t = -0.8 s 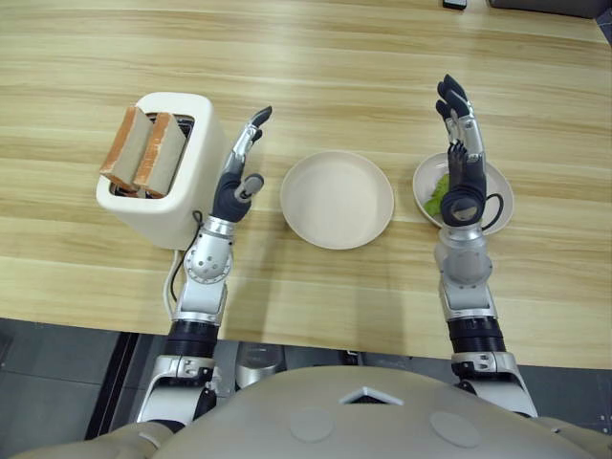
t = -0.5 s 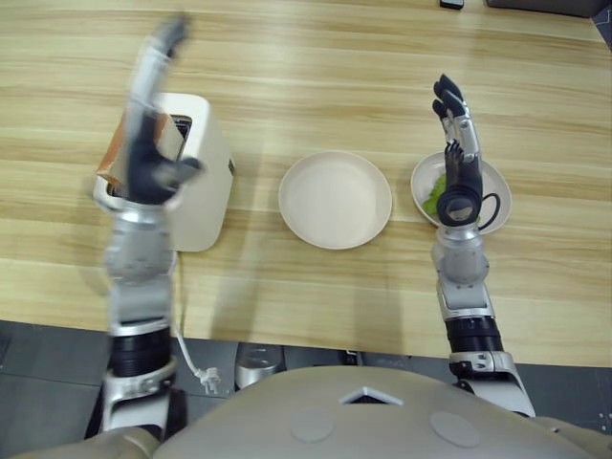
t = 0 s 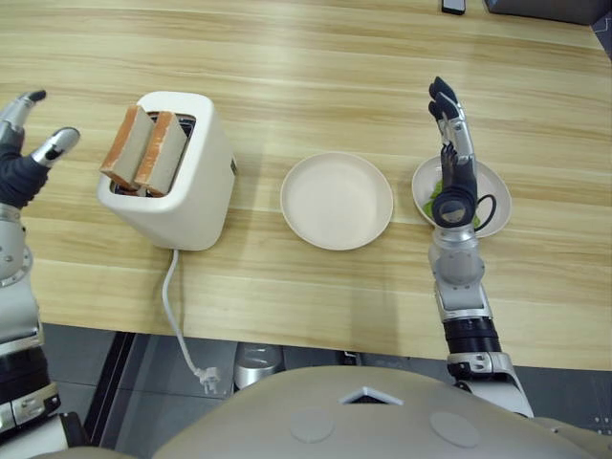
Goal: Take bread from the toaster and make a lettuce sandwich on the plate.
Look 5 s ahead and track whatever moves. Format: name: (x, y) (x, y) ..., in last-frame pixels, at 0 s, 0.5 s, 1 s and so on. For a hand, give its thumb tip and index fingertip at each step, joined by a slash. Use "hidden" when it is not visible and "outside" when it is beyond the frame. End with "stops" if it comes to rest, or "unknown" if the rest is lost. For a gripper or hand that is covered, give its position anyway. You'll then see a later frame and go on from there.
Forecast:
bread slice: (128, 150) (128, 150) (127, 132) (245, 132) (315, 177) (338, 218) (334, 215) stops
bread slice: (160, 155) (160, 155) (157, 156) (149, 157) stops
green lettuce leaf: (454, 198) (454, 198) (454, 198) (454, 198) (456, 197) (457, 197) (444, 177) (383, 186) (335, 212) (330, 224) (331, 224)
large beige plate: (337, 200) (337, 200) (337, 200) (337, 200) (338, 199) (336, 211) (332, 211) stops
small glossy beige dish: (463, 193) (463, 193) (463, 193) (463, 193) (464, 192) (467, 189) (477, 187) stops
left robot hand: (75, 134)/(44, 94) (138, 169)/(112, 142) (123, 142)/(102, 111) (242, 112)/(246, 83) (312, 153)/(318, 136) (336, 191)/(333, 174) (278, 141)/(263, 80) (211, 105)/(186, 20) (138, 84)/(96, 2) (142, 110)/(95, 31) (174, 165)/(133, 115)
right robot hand: (447, 146)/(437, 79) (467, 141)/(463, 71) (490, 156)/(499, 89) (472, 192)/(488, 145) (455, 207)/(472, 168) (447, 208)/(463, 171) (446, 186)/(441, 158) (392, 192)/(373, 172) (341, 225)/(322, 191) (334, 235)/(317, 189) (346, 212)/(331, 156)

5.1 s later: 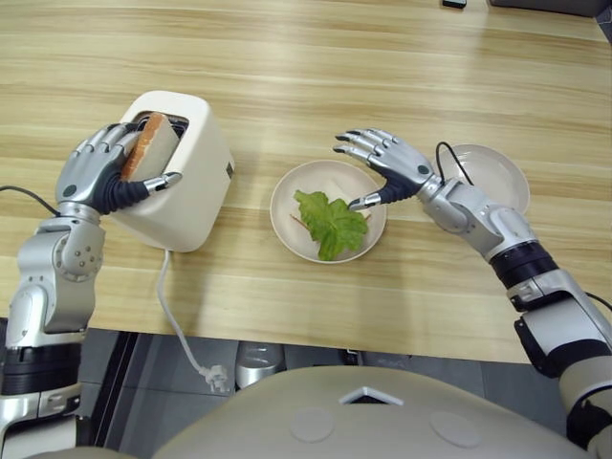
bread slice: (332, 214) (332, 214) (332, 214) (332, 214) (334, 216) (335, 217) (330, 218) (327, 218) (327, 218) (321, 189) (309, 127)
bread slice: (149, 156) (146, 123) (298, 138) (340, 179) (343, 200) (339, 203) (331, 206) (327, 205) (327, 205) (321, 175) (309, 115)
green lettuce leaf: (331, 224) (331, 224) (331, 224) (334, 225) (337, 228) (335, 229) (331, 229) (329, 229) (329, 229) (324, 198) (312, 133)
large beige plate: (330, 211) (330, 211) (330, 211) (332, 211) (334, 212) (333, 213) (329, 214) (327, 214) (327, 214) (322, 186) (312, 125)
left robot hand: (180, 176)/(140, 133) (145, 114)/(124, 87) (286, 125)/(274, 102) (329, 163)/(319, 148) (332, 185)/(321, 173) (328, 188)/(318, 176) (301, 180)/(292, 107) (308, 190)/(301, 99) (290, 317)/(319, 309) (306, 264)/(318, 255) (315, 182)/(321, 168)
right robot hand: (349, 207)/(334, 148) (349, 208)/(334, 151) (367, 192)/(366, 133) (395, 172)/(399, 110) (395, 196)/(388, 134) (370, 264)/(340, 209) (358, 281)/(326, 232) (348, 254)/(336, 224) (363, 306)/(345, 298) (342, 266)/(332, 257) (331, 167)/(321, 154)

